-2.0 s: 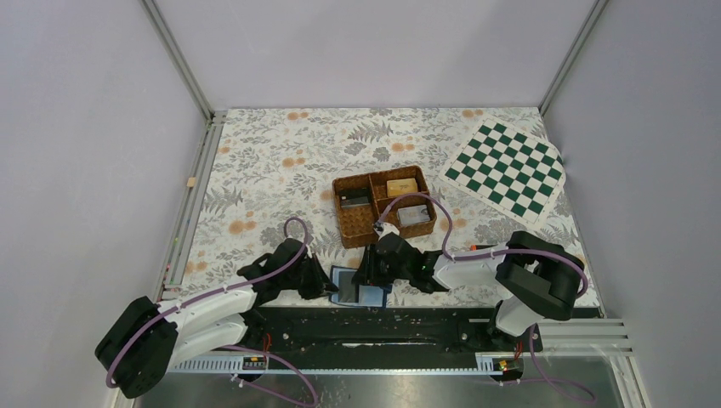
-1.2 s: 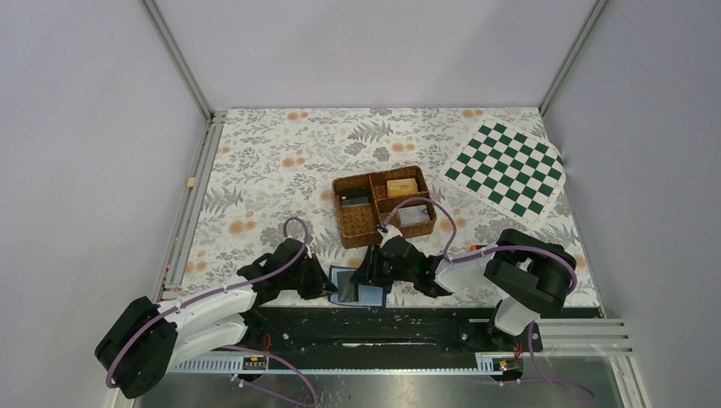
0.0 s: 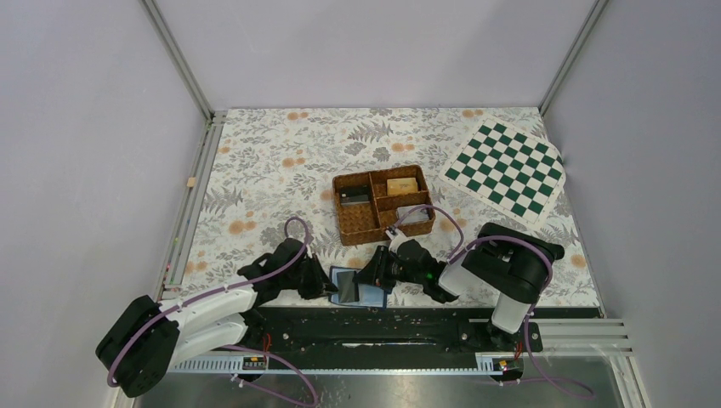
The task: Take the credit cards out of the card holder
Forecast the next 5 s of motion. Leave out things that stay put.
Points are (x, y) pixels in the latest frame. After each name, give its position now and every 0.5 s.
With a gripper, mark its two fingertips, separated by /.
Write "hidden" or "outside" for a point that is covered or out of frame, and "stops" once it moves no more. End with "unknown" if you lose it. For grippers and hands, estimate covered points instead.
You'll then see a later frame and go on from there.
black credit card: (348, 286) (350, 291) (351, 292) (353, 291) (355, 290) (360, 285) (370, 277) (373, 272) (367, 276) (365, 275) (366, 259)
robot's left gripper: (337, 292)/(337, 291) (337, 293)/(339, 292) (330, 280)/(334, 278) (338, 293)/(339, 292) (341, 293)/(342, 293) (340, 291)/(340, 291) (337, 288)/(340, 287) (339, 271)/(348, 268) (350, 266)/(360, 266) (360, 268)/(360, 268) (356, 248)/(356, 248)
robot's right gripper: (353, 279)/(356, 280) (355, 286)/(360, 287) (357, 289)/(361, 290) (357, 288)/(362, 288) (359, 288)/(361, 288) (366, 282)/(366, 282) (376, 271)/(376, 271) (378, 268)/(378, 268) (370, 272)/(370, 272) (371, 276)/(371, 276) (376, 242)/(385, 227)

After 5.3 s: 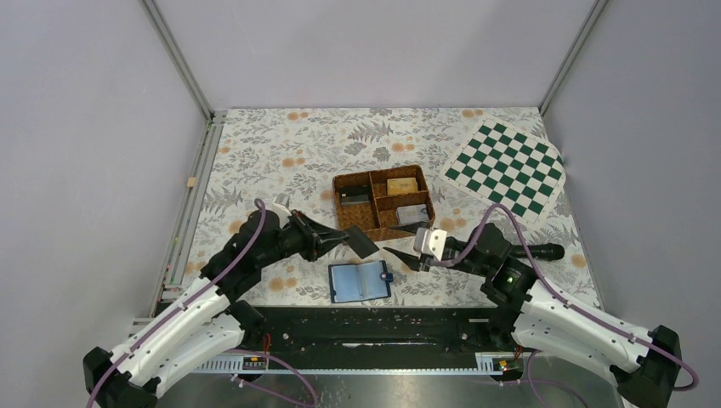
black credit card: (360, 241) (358, 240) (359, 239) (362, 237) (366, 240) (362, 250) (360, 258) (359, 248) (352, 201) (350, 180) (350, 177)
robot's left gripper: (347, 234)/(347, 234) (343, 236)/(343, 235) (345, 234)/(345, 234) (345, 233)/(348, 220) (347, 204)/(359, 205) (357, 228)/(364, 236) (367, 240)/(371, 247) (368, 224)/(368, 225) (334, 186)/(334, 185) (332, 172)/(331, 172) (332, 172)/(332, 171)
robot's right gripper: (383, 246)/(387, 228) (371, 256)/(373, 235) (365, 242)/(365, 242) (370, 234)/(370, 234) (380, 236)/(380, 236) (375, 247)/(375, 247) (372, 252)/(372, 252) (373, 232)/(378, 222) (392, 202)/(398, 202) (386, 179)/(391, 180) (370, 179)/(374, 180)

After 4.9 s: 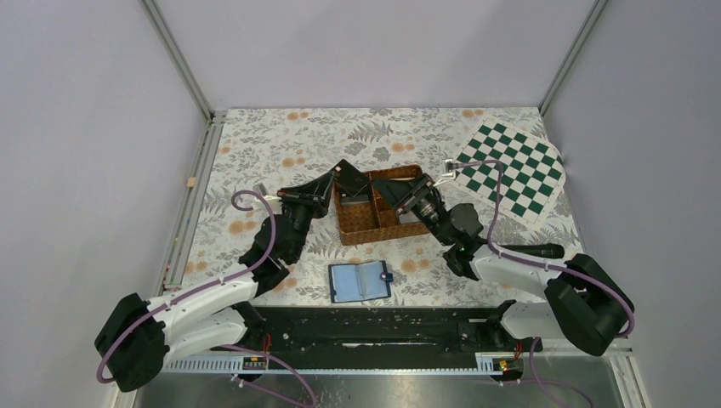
black credit card: (350, 177) (351, 176) (351, 176) (357, 176) (363, 165) (363, 171) (358, 180) (355, 185) (353, 188) stops
robot's left gripper: (332, 172)/(332, 172) (334, 171)/(334, 171) (335, 171)/(335, 171) (336, 182)/(333, 174) (299, 190)/(311, 172) (257, 198)/(291, 189) (248, 201)/(285, 198) stops
robot's right gripper: (372, 179)/(376, 179) (365, 180)/(367, 180) (363, 181)/(364, 181) (364, 184)/(364, 184) (380, 164)/(380, 164) (374, 172)/(374, 172) (366, 180)/(366, 180) (358, 178)/(358, 178) (359, 186)/(359, 186) (359, 182)/(362, 183) (365, 172)/(369, 173)

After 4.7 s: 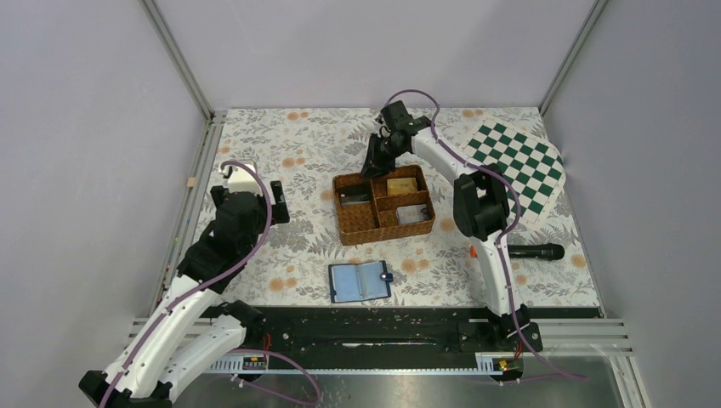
robot's left gripper: (242, 200)/(280, 197) (257, 202)/(293, 201) (323, 245)/(345, 245) (340, 279)/(350, 277) stops
robot's right gripper: (361, 177)/(364, 178) (374, 171)/(379, 172) (384, 235)/(391, 234) (380, 276)/(384, 275) (368, 286)/(375, 284) (373, 278)/(384, 276) (371, 280)/(381, 279) (364, 276)/(371, 275) (363, 279)/(367, 279) (360, 278)/(363, 278) (360, 277)/(360, 277)

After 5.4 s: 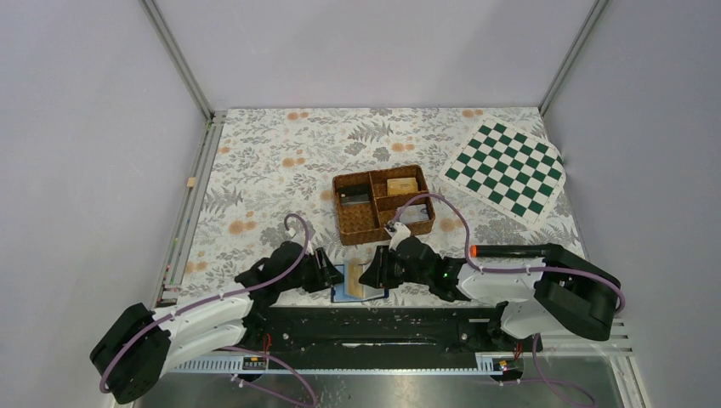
gold credit card: (355, 281) (357, 281) (359, 281) (354, 282) (355, 281) (357, 281) (360, 279) (365, 277) (375, 276) stops
robot's left gripper: (338, 281)/(346, 279) (341, 280)/(349, 278) (342, 280)/(352, 278) (335, 279)/(346, 276) (339, 283)/(345, 281) (343, 284)/(343, 284) (343, 284)/(344, 284) (344, 284)/(344, 284) (340, 285)/(343, 285) (341, 267)/(354, 267) (346, 265)/(359, 266)
robot's right gripper: (360, 279)/(364, 279) (357, 280)/(365, 279) (356, 279)/(362, 279) (356, 284)/(364, 283) (358, 285)/(365, 285) (359, 283)/(367, 284) (365, 283)/(366, 283) (374, 275)/(374, 275) (384, 272)/(384, 272) (391, 273)/(391, 273) (389, 275)/(389, 275)

